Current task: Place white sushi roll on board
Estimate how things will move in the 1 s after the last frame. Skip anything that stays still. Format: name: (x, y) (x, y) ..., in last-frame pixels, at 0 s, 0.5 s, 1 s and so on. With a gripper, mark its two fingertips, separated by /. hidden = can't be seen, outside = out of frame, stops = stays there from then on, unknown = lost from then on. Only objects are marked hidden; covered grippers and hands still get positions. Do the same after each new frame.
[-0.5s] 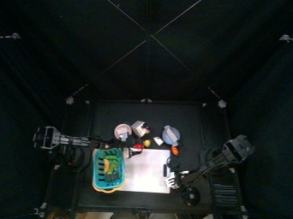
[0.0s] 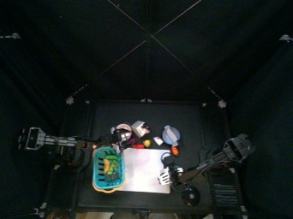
white slotted spatula: (168, 175) (157, 170) (152, 167)
robot's right gripper: (160, 177)/(168, 174) (147, 170)/(155, 167) (145, 166)/(152, 164)

